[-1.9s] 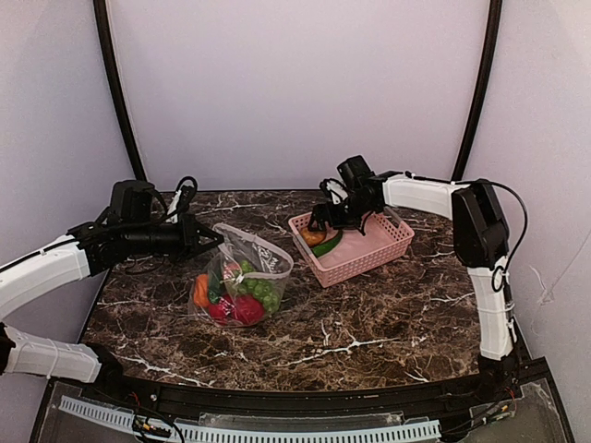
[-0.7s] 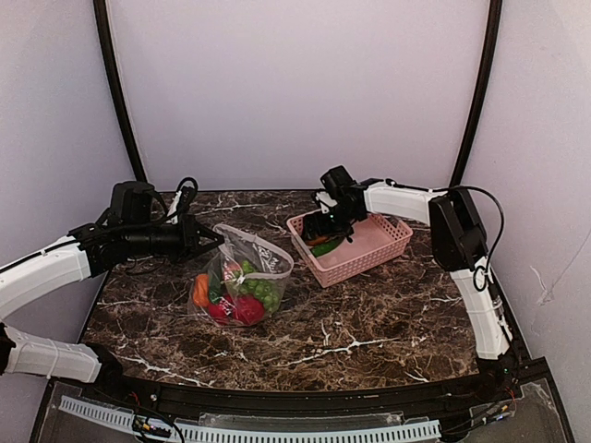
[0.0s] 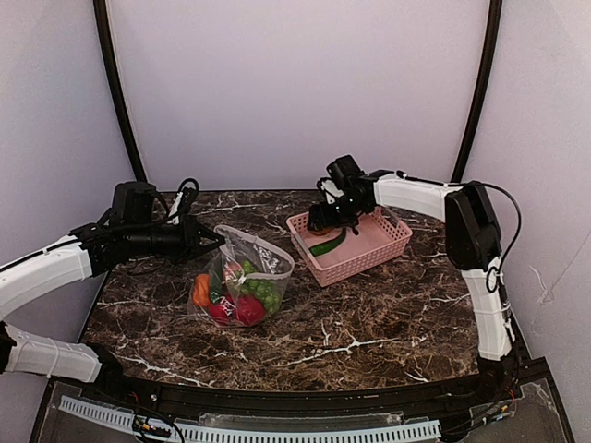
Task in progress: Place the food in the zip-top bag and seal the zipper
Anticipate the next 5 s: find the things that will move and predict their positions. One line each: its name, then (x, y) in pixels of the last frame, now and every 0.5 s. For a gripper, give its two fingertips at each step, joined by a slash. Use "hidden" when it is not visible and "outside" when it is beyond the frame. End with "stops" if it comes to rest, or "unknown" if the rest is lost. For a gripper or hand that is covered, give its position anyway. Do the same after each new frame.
brown potato: (320, 226) (309, 217) (291, 231) (271, 263) (259, 274) (260, 277) (263, 280) (265, 283) (264, 284) stops
left gripper: (225, 238)/(225, 242) (233, 235)/(233, 239) (243, 239)/(243, 243) (244, 240)/(244, 243) (244, 239)/(244, 243) (242, 240)/(242, 243) (239, 240)/(239, 244) (236, 241)/(236, 245) (235, 242)/(235, 246) stops
right gripper: (309, 228)/(329, 228) (303, 216)/(306, 225) (290, 228)/(282, 242) (269, 258)/(260, 273) (253, 266)/(254, 281) (250, 263)/(259, 278) (251, 259)/(265, 273) (265, 241)/(283, 257) (310, 227)/(320, 238) (318, 228)/(323, 234) (316, 239)/(338, 243)

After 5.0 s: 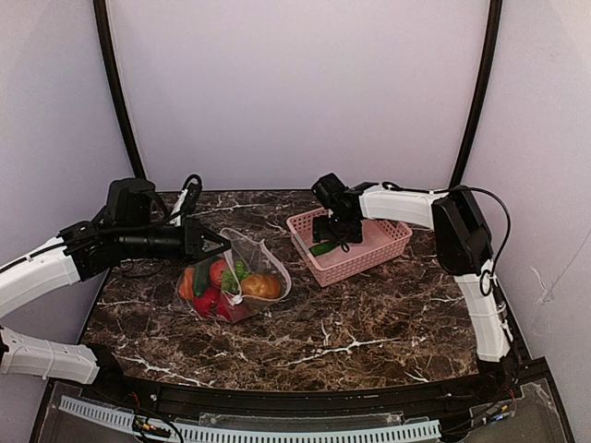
green chili pepper: (329, 244) (332, 247) (351, 242) (340, 233) (329, 224) (303, 244) (278, 260) (261, 269) (264, 267) (260, 266) (258, 266)
right gripper: (316, 240)/(339, 244) (328, 244)/(343, 245) (345, 243)/(354, 244) (330, 227)/(338, 230) (315, 211)/(320, 215) (286, 231)/(292, 235) (260, 245)/(266, 250) (242, 257)/(248, 262) (247, 260)/(255, 269) (271, 269)/(281, 286) (283, 272)/(294, 288)

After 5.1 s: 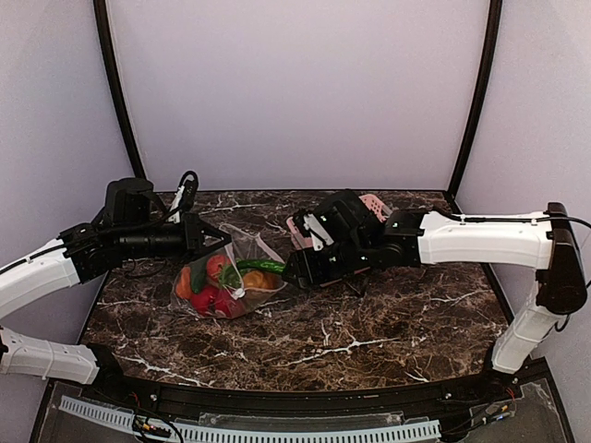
clear zip-top bag: (228, 276) (228, 276) (228, 276) (230, 277) (230, 278) (230, 278) (230, 278) (230, 278) (242, 267) (276, 244) (276, 254)
brown potato: (260, 281) (258, 281) (258, 281) (259, 284) (260, 285) (260, 286) (259, 286) (258, 286) (262, 275) (269, 252) (252, 267)
green chili pepper: (259, 266) (259, 265) (246, 264) (227, 265) (218, 267) (219, 268) (219, 268) (219, 267) (218, 267) hidden hidden
left gripper: (231, 237)/(231, 241) (230, 237)/(230, 241) (231, 238)/(231, 241) (237, 240)/(237, 244) (238, 241)/(238, 245) (236, 240)/(236, 244) (236, 240)/(236, 244) (234, 240)/(234, 244) (232, 229)/(232, 233) (233, 205)/(233, 209) (241, 226)/(241, 231)
right gripper: (284, 271)/(295, 285) (286, 271)/(290, 279) (274, 263)/(276, 269) (249, 264)/(252, 269) (244, 270)/(247, 277) (265, 260)/(281, 275) (286, 273)/(296, 285) (284, 277)/(288, 283) (281, 252)/(282, 255) (282, 198)/(282, 201) (277, 208)/(277, 212)

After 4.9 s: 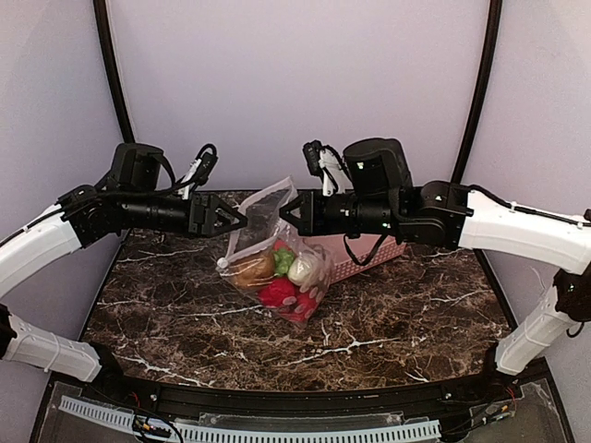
clear zip-top bag: (277, 255) (273, 253) (271, 251) (271, 251) (271, 256) (272, 254) (273, 252) (273, 252) (273, 253) (267, 245) (261, 237)
brown potato: (255, 269) (246, 262) (241, 257) (240, 256) (244, 257) (245, 258) (245, 258) (245, 258) (244, 258) (243, 250) (242, 241)
left gripper: (248, 219)/(248, 223) (223, 247)/(223, 251) (215, 256)/(215, 259) (214, 249)/(214, 253) (211, 247)/(211, 251) (211, 247)/(211, 251) (211, 246)/(211, 249) (211, 246)/(211, 249) (212, 246)/(212, 249) (209, 234)/(209, 237) (205, 221)/(205, 225)
right gripper: (280, 210)/(280, 214) (271, 202)/(271, 206) (265, 197)/(265, 200) (265, 197)/(265, 200) (264, 191)/(266, 197) (292, 183)/(294, 188) (317, 185)/(319, 189) (312, 192)/(314, 198) (302, 195)/(303, 198) (304, 186)/(304, 190) (307, 178)/(307, 181)

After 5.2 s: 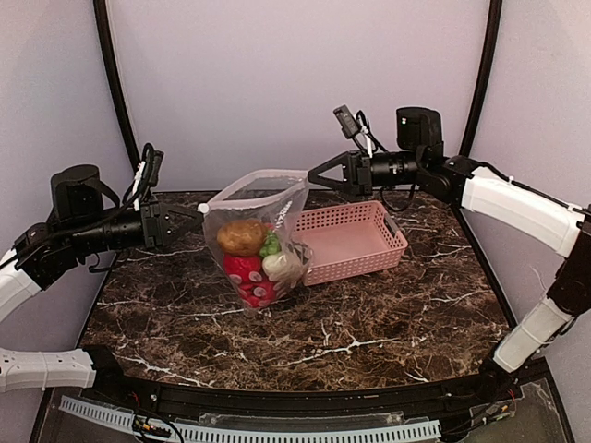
clear zip-top bag: (258, 234) (255, 235) (235, 259) (227, 275) (228, 283) (229, 287) (240, 286) (289, 299) (286, 308) stops
brown potato: (242, 237) (240, 236) (237, 243) (235, 248) (235, 252) (235, 256) (251, 261) (316, 284) (309, 294) stops
left gripper: (203, 215)/(203, 219) (200, 215)/(200, 219) (199, 215)/(199, 219) (202, 224)/(202, 228) (207, 239)/(207, 243) (210, 248)/(210, 251) (214, 244)/(214, 248) (237, 237)/(237, 241) (237, 248)/(237, 251) stops
right gripper: (308, 174)/(308, 177) (302, 183)/(303, 188) (297, 184)/(298, 192) (282, 190)/(282, 203) (260, 198)/(259, 220) (242, 223)/(241, 241) (252, 244)/(252, 248) (275, 244)/(275, 251) (276, 240)/(269, 259) (246, 233)/(246, 241) (235, 243)/(236, 249)

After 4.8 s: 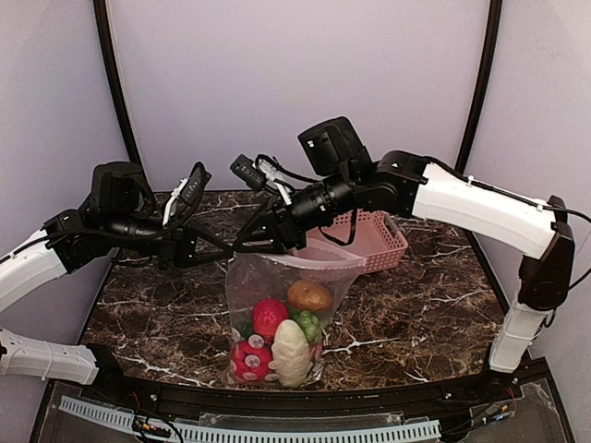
clear zip-top bag: (287, 308) (287, 308) (287, 308) (286, 308) (287, 308) (287, 308) (286, 307) (283, 305) (281, 304) (278, 303) (275, 303)
left gripper: (234, 250)/(234, 254) (233, 250)/(233, 254) (231, 248)/(232, 256) (228, 245)/(231, 258) (233, 247)/(234, 253) (235, 246)/(235, 250) (232, 244)/(232, 248) (228, 241)/(228, 245) (225, 239)/(225, 243) (221, 238)/(221, 242) (217, 237)/(217, 241)
right gripper: (235, 243)/(235, 249) (236, 244)/(237, 248) (236, 243)/(236, 247) (235, 242)/(236, 247) (236, 241)/(237, 246) (242, 241)/(243, 246) (249, 241)/(250, 246) (257, 242)/(257, 247) (267, 243)/(268, 247) (279, 243)/(280, 248) (291, 244)/(292, 249)

